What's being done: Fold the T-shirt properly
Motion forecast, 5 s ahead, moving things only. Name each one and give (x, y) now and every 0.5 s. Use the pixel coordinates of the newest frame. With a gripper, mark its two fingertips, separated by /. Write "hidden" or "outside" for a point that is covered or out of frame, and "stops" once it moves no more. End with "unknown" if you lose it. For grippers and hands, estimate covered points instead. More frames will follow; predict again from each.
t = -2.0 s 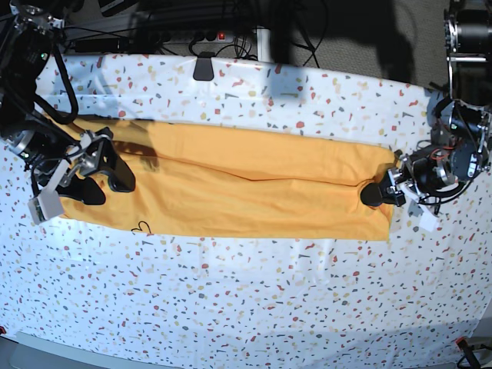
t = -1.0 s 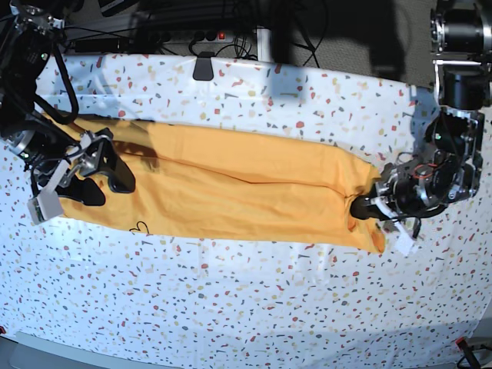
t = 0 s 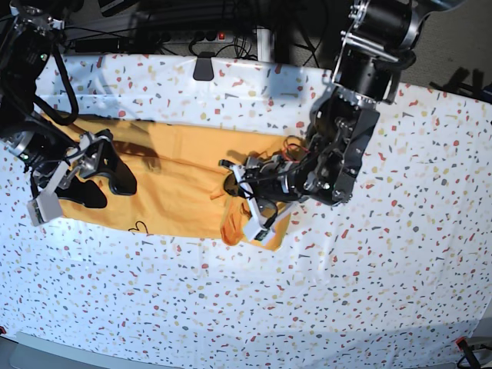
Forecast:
orange T-shirt: (174, 180) (171, 180) (169, 179) (169, 179) (169, 179) (169, 179) (169, 179) (171, 180) (172, 180) (184, 184) (204, 188)
robot's left gripper: (231, 187)/(229, 186) (220, 191)/(215, 188) (191, 197)/(175, 188) (199, 215)/(182, 203) (211, 213)/(194, 200) (210, 211)/(194, 198) (224, 212)/(207, 198) (231, 213)/(215, 200) (248, 190)/(231, 178) (249, 178)/(232, 167) (249, 178)/(232, 166)
robot's right gripper: (133, 195)/(108, 213) (133, 195)/(108, 213) (133, 199)/(107, 217) (71, 203)/(50, 204) (46, 198)/(22, 196) (51, 190)/(34, 179) (61, 184)/(47, 172) (87, 179)/(69, 173) (84, 176)/(81, 175) (105, 194)/(104, 195) (158, 225)/(157, 226)

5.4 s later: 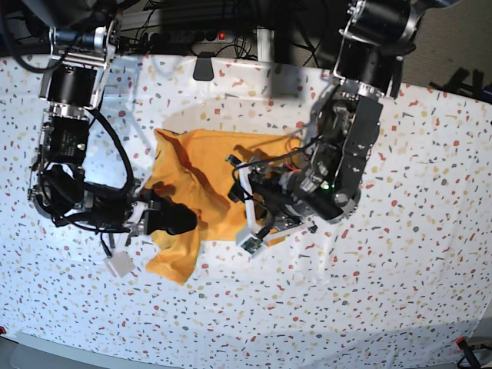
orange T-shirt: (221, 192) (227, 194) (240, 192) (250, 190) stops
robot's left gripper: (250, 207)/(232, 192) (354, 238)/(333, 227) (370, 236)/(349, 225) (374, 238)/(353, 227) (424, 250)/(403, 241) (422, 250)/(401, 241) (422, 248)/(401, 239) (422, 248)/(401, 239) (454, 247)/(434, 238) (451, 243)/(430, 235) (451, 243)/(431, 235)
robot's right gripper: (185, 235)/(184, 236) (230, 245)/(228, 245) (279, 220)/(276, 221) (286, 216)/(283, 217) (344, 220)/(332, 228) (260, 261)/(245, 268) (245, 217)/(231, 223) (346, 193)/(333, 204) (321, 237)/(306, 249) (236, 217)/(219, 226) (285, 188)/(264, 203)

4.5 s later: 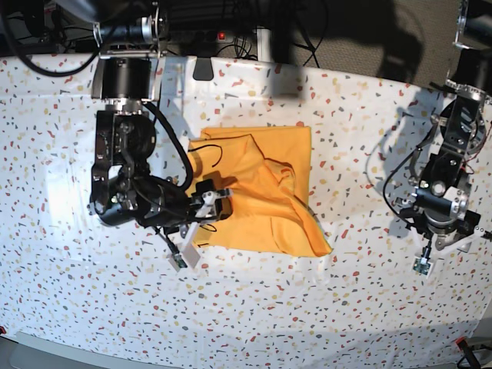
orange T-shirt: (253, 190) (253, 190) (254, 189) (255, 189) (256, 188) (256, 189) (248, 200) (253, 198) (257, 197) stops
robot's left gripper: (451, 243)/(430, 235) (451, 243)/(431, 235) (451, 243)/(431, 235) (416, 238)/(394, 230) (286, 198)/(263, 188) (276, 147)/(256, 138) (288, 175)/(268, 166) (298, 202)/(279, 192) (306, 204)/(287, 193) (309, 192)/(292, 180) (261, 233)/(242, 217)
robot's right gripper: (236, 217)/(219, 226) (285, 188)/(264, 203) (362, 158)/(343, 179) (304, 265)/(279, 283) (251, 251)/(230, 260) (238, 240)/(217, 250) (214, 224)/(195, 230) (217, 201)/(199, 208) (235, 166)/(218, 176) (191, 189)/(171, 196) (188, 241)/(163, 256)

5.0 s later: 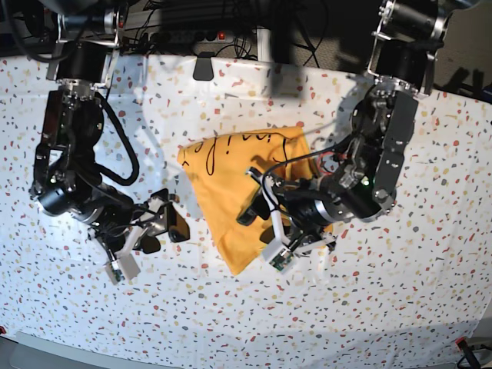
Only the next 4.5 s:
robot's left gripper: (261, 233)/(242, 217) (235, 241)/(216, 227) (222, 232)/(202, 222) (224, 207)/(206, 197) (190, 233)/(172, 215) (285, 223)/(267, 207) (386, 160)/(363, 147) (409, 49)/(388, 41) (391, 14)/(376, 15) (387, 1)/(371, 3)
robot's right gripper: (188, 241)/(163, 256) (86, 228)/(61, 231) (56, 202)/(32, 203) (58, 205)/(34, 206) (43, 209)/(18, 212) (38, 155)/(13, 163) (66, 77)/(40, 92) (130, 3)/(105, 16) outside outside

